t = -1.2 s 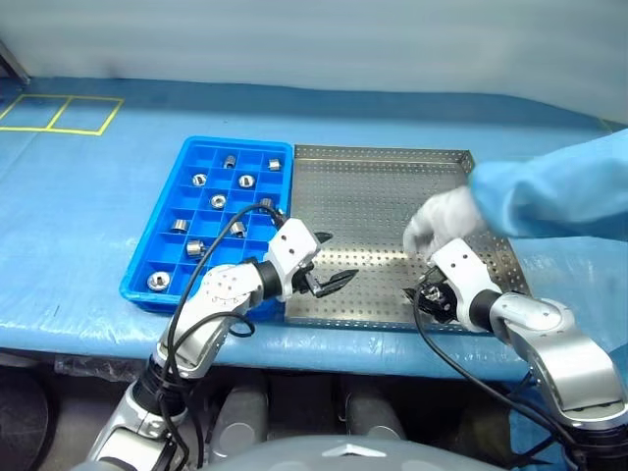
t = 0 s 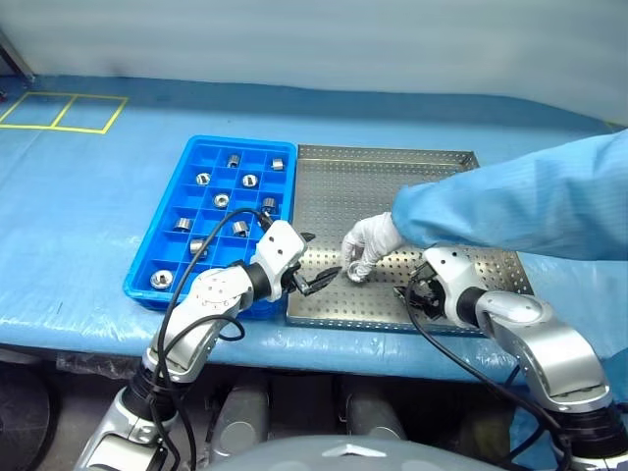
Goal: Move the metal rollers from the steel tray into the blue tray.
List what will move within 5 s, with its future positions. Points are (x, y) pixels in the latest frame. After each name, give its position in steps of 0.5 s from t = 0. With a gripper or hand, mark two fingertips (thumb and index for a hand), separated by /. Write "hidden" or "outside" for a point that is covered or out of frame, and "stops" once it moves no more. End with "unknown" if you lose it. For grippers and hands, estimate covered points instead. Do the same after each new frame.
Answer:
metal roller: (357, 272) (353, 275) (351, 268) (345, 244) (321, 236) (269, 251) (250, 263) hidden hidden hidden hidden
metal roller: hidden hidden (435, 232) (432, 232) (438, 235) (456, 244) (467, 248) (469, 248) hidden (339, 265) (341, 265)
left gripper: (342, 267)/(315, 235) (334, 260)/(306, 231) (324, 255)/(294, 227) (304, 253)/(274, 226) (277, 256)/(247, 233) (240, 270)/(208, 251) (261, 265)/(228, 244) (335, 259)/(305, 229) (369, 268)/(344, 233) (348, 267)/(324, 235) (326, 258)/(299, 230)
right gripper: (394, 287)/(414, 272) (363, 273)/(383, 257) (338, 265)/(357, 248) (330, 245)/(348, 230) (306, 241)/(321, 226) (257, 259)/(267, 241) (269, 252)/(284, 228) (349, 227)/(368, 208) (404, 236)/(417, 223) (404, 235)/(418, 222) (364, 249)/(383, 235)
white-gloved human hand: (360, 274)/(345, 267) outside outside outside outside outside outside outside (420, 204)/(415, 197) (372, 243)/(357, 233) outside

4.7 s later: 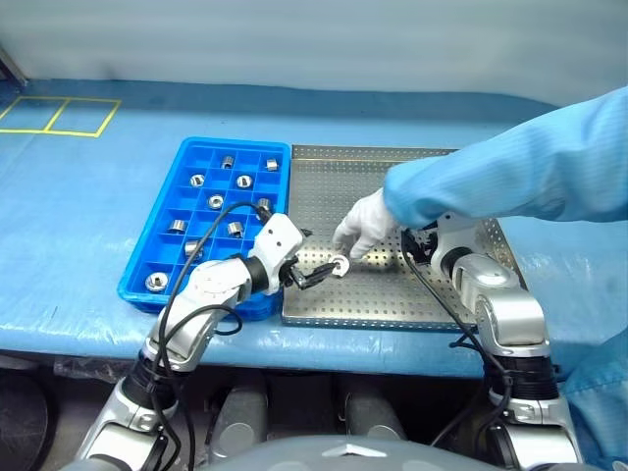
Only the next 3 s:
metal roller: (339, 265) (343, 265) (345, 267) (302, 240) hidden hidden hidden
left gripper: (337, 264)/(312, 233) (319, 254)/(291, 228) (313, 255)/(283, 229) (263, 255)/(232, 233) (265, 245)/(233, 225) (299, 229)/(266, 206) (332, 212)/(299, 186)
right gripper: (400, 234)/(416, 221) (339, 260)/(361, 245) (331, 270)/(348, 257) (289, 246)/(304, 230) (292, 242)/(314, 224) (335, 237)/(365, 218) (378, 233)/(417, 213)

